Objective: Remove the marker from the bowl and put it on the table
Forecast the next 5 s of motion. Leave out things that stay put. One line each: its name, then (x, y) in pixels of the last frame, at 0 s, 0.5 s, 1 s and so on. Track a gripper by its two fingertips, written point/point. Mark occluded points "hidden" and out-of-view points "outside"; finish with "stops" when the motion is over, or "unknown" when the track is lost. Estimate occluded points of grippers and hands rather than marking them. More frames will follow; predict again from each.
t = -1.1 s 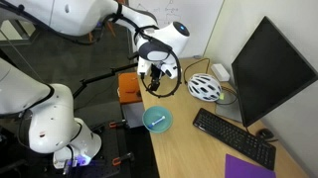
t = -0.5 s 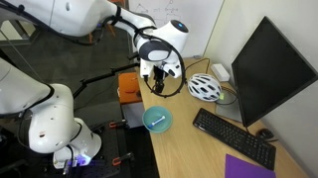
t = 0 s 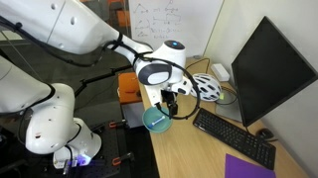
blue and white marker: (157, 122) (157, 122) (157, 122) (157, 122) hidden hidden (160, 112) (159, 103) (157, 95) (157, 92) (157, 91)
gripper: (171, 115)/(165, 102) (163, 120)/(156, 109) (163, 122)/(155, 112) (161, 124)/(154, 112) (161, 126)/(154, 116) (162, 126)/(159, 122) (164, 119)/(162, 117) (162, 106)/(160, 104) (158, 90)/(156, 88) (159, 93)/(158, 91) (160, 91)/(158, 88)

